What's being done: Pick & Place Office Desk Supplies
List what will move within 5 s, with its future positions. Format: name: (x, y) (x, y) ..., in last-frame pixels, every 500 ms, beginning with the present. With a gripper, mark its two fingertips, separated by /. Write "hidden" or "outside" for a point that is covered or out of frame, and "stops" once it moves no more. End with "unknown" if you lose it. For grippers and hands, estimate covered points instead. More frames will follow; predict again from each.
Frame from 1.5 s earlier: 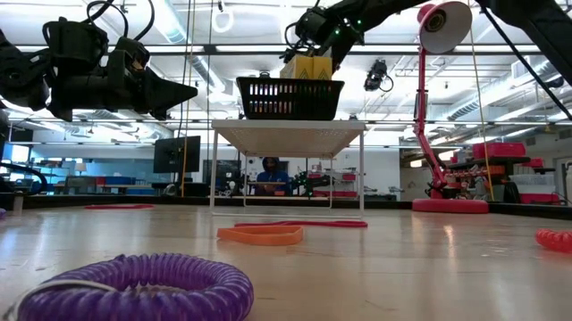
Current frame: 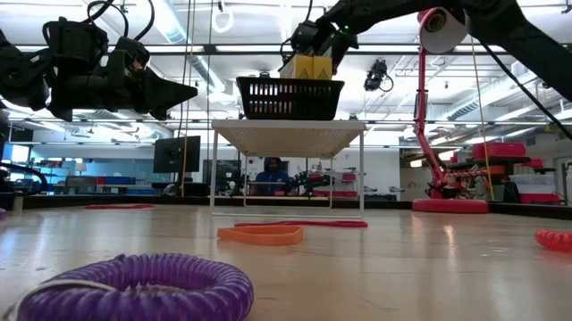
yellow Crayola crayon box: hidden hidden hidden hidden hidden hidden hidden hidden (515, 89) (446, 141) (406, 171)
robot's right gripper: (291, 118)/(291, 118) (296, 94)/(296, 94) (318, 65)/(318, 65) (393, 49)/(393, 49) outside outside outside outside (514, 67)/(514, 67) (444, 127)/(444, 127) (411, 137)/(411, 136)

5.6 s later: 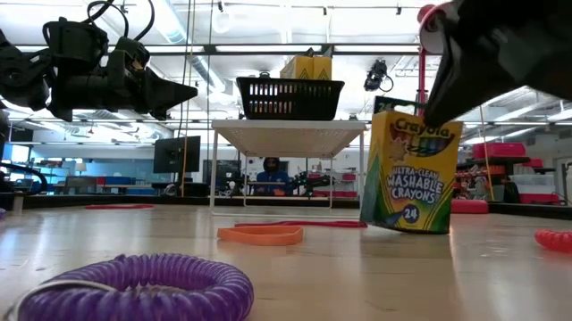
yellow Crayola crayon box: (410, 169) (405, 169) (400, 169) (415, 180) (450, 232) (450, 232) (450, 232) (432, 224) (347, 182) (261, 141) (184, 116)
robot's right gripper: (428, 126)/(427, 123) (408, 147)/(402, 130) (397, 97)/(390, 82) (394, 90)/(385, 94) (456, 162)/(429, 147) (471, 152)/(469, 152) (550, 173)/(502, 168) (475, 228)/(437, 187) (445, 198)/(443, 196) (269, 25)/(269, 26) (200, 31)/(200, 31)

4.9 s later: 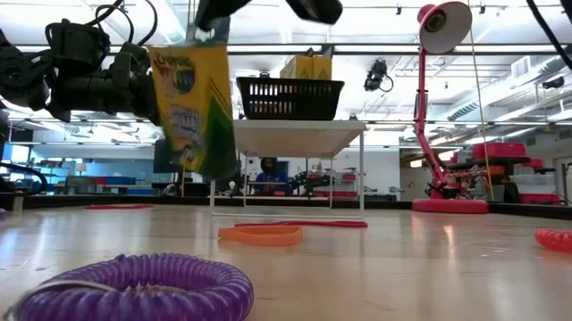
yellow Crayola crayon box: (193, 108) (150, 150) (163, 166) (175, 171) (199, 170) (220, 75) (257, 44) (264, 45) (274, 56) (275, 70) (277, 86)
robot's left gripper: (198, 98)/(197, 98) (198, 99)/(197, 99) (198, 103)/(198, 102) (198, 106)/(197, 106) (197, 108)/(197, 107) (197, 110)/(197, 110) (197, 113)/(197, 112) stops
robot's right gripper: (205, 25)/(205, 25) (161, 70)/(161, 70) (160, 95)/(161, 96) (166, 105)/(167, 106) (191, 120)/(194, 121) (225, 18)/(226, 18) outside (277, 5)/(277, 5) (283, 13)/(284, 13) (285, 32)/(285, 33) (281, 38)/(288, 42)

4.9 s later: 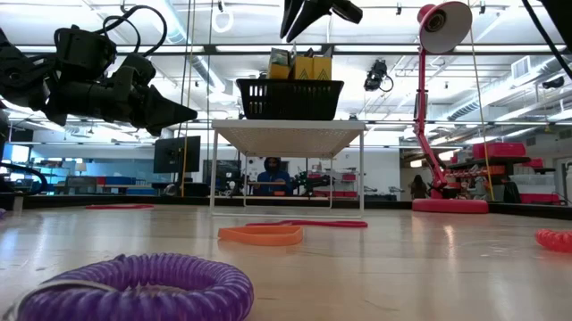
yellow Crayola crayon box: (277, 86) (277, 86) (277, 86) (277, 86) (277, 86) (274, 76) (271, 69) (274, 75) (277, 82) stops
robot's left gripper: (196, 115)/(196, 115) (196, 115)/(196, 115) (196, 113)/(196, 113) (196, 115)/(196, 114) (196, 115)/(196, 114) (196, 115)/(196, 114) (196, 116)/(196, 115) (196, 116)/(196, 116) (196, 115)/(196, 115) (191, 106)/(191, 106) (136, 148)/(136, 148)
robot's right gripper: (282, 38)/(287, 41) (284, 12)/(297, 20) (279, 34)/(299, 40) (292, 46)/(311, 50) (287, 57)/(299, 60) (293, 56)/(294, 56) (288, 37)/(290, 37) (291, 39)/(293, 40) (290, 26)/(294, 28) (303, 24)/(303, 24) (345, 70)/(345, 70)

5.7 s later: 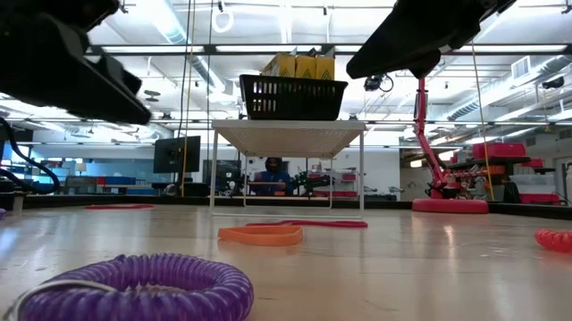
orange rubber band: (260, 235) (260, 235) (260, 235) (213, 155) (187, 39) (207, 37) hidden hidden hidden hidden hidden
robot's left gripper: (149, 120)/(138, 115) (218, 183)/(204, 189) (243, 243)/(232, 249) (193, 134)/(193, 134) (183, 14)/(183, 14) (243, 48)/(243, 48) (271, 96)/(272, 96) (267, 107)/(269, 104) (257, 93)/(258, 86) (202, 78)/(202, 78) (187, 89)/(187, 89)
robot's right gripper: (348, 73)/(348, 75) (348, 73)/(348, 76) (348, 73)/(348, 76) (349, 74)/(349, 77) (348, 74)/(348, 76) (348, 74)/(348, 76) (348, 74)/(348, 76) (348, 74)/(348, 76) (348, 74)/(348, 76) (348, 74)/(348, 76) (330, 71)/(330, 73)

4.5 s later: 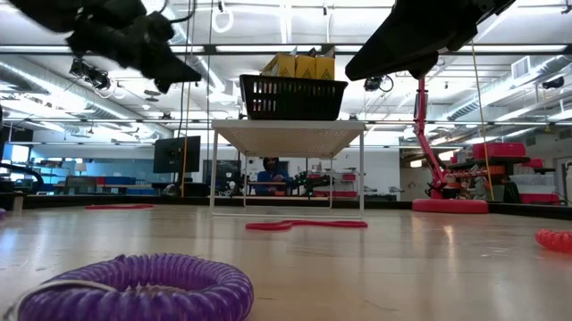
red spiral coil band: (558, 240) (558, 240) (558, 240) (555, 224) (539, 147) (371, 8) (311, 55) hidden hidden hidden hidden
robot's left gripper: (202, 78)/(202, 78) (187, 89)/(187, 89) (185, 97)/(185, 96) (185, 97)/(185, 96) (185, 96)/(185, 96) (186, 96)/(185, 96) (186, 96)/(185, 96) (186, 96)/(185, 96) (186, 96)/(185, 96) (186, 96)/(185, 96) (186, 91)/(186, 90)
robot's right gripper: (348, 74)/(348, 76) (330, 71)/(330, 73) (508, 167)/(504, 169) outside (539, 158)/(535, 158) (372, 1)/(372, 2) (304, 44)/(304, 44) (278, 93)/(279, 93) (278, 92)/(282, 97) (321, 65)/(321, 66) (395, 69)/(395, 69)

